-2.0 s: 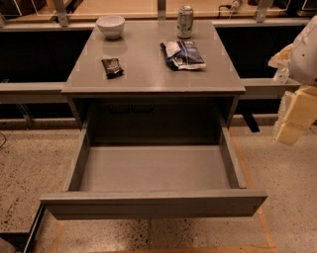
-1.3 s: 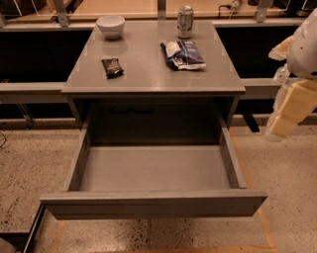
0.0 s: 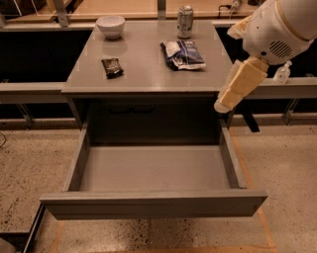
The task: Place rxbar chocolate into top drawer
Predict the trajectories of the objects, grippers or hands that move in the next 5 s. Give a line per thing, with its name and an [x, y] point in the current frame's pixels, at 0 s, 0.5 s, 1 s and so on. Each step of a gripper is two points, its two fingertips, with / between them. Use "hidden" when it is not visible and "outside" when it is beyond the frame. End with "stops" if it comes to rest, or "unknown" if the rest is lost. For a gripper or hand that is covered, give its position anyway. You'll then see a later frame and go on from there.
robot gripper: [219, 108]/[229, 32] [193, 107]/[208, 40] [166, 101]/[184, 42] [146, 95]/[165, 43] [136, 95]/[158, 45] [127, 95]/[152, 48] [116, 91]/[143, 48] [118, 92]/[145, 52] [119, 93]/[146, 56] [115, 88]/[140, 57] [111, 83]/[134, 57]

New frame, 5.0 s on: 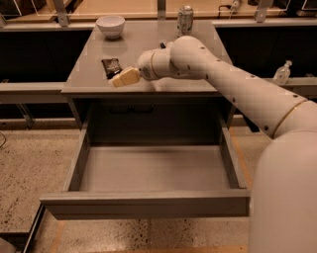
dark chocolate rxbar: [112, 68] [112, 68] [112, 68] [112, 68] [110, 69] [109, 69] [109, 69] [118, 71] [136, 68] [147, 83] [156, 107]
robot gripper: [111, 83]/[134, 57] [105, 80]/[125, 56] [98, 79]/[118, 56] [95, 77]/[112, 58] [98, 72]/[106, 61] [100, 68]/[104, 63] [100, 68]/[104, 63] [109, 69]/[114, 63] [129, 68]/[133, 61] [140, 84]/[144, 76] [150, 108]/[152, 99]

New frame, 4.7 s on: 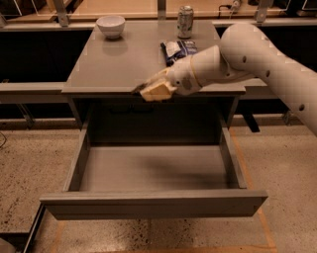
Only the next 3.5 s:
dark chocolate rxbar: [150, 92] [159, 115] [164, 130] [165, 140] [163, 147] [165, 159] [167, 171] [173, 179]
robot gripper: [142, 94]/[146, 85] [153, 115]/[156, 106] [159, 131]/[160, 122] [160, 142]/[161, 133] [158, 149]/[159, 140] [160, 162]/[161, 152] [161, 175]/[162, 165] [162, 177]/[164, 150]

